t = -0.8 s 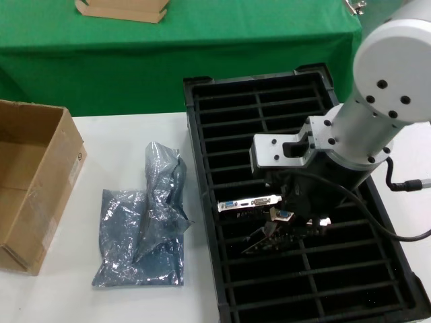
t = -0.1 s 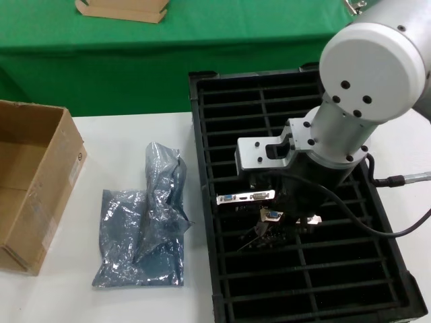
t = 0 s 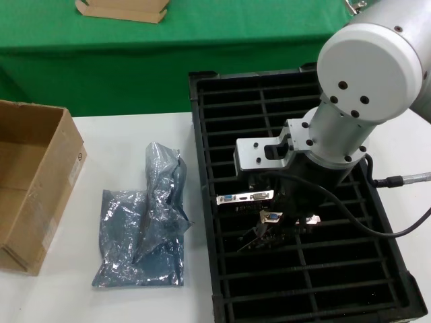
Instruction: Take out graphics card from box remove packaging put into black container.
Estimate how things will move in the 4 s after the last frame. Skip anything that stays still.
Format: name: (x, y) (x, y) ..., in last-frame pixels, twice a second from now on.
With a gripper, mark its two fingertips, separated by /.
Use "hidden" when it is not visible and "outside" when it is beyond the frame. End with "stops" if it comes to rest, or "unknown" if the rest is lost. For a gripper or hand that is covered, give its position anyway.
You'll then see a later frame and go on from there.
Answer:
graphics card with silver bracket: (279, 230) (272, 237) (257, 240) (251, 242) stops
left gripper: outside outside outside outside (0, 24)/(5, 66) (5, 18)/(39, 62) (21, 31)/(84, 72) (44, 77)/(107, 108) (61, 121)/(125, 144)
right gripper: (287, 236)/(286, 227) (289, 245)/(283, 216) (303, 253)/(293, 207) (300, 237)/(292, 186) (242, 150)/(261, 109) (200, 50)/(251, 33) (191, 9)/(260, 0) (198, 41)/(270, 13) (222, 90)/(294, 47)

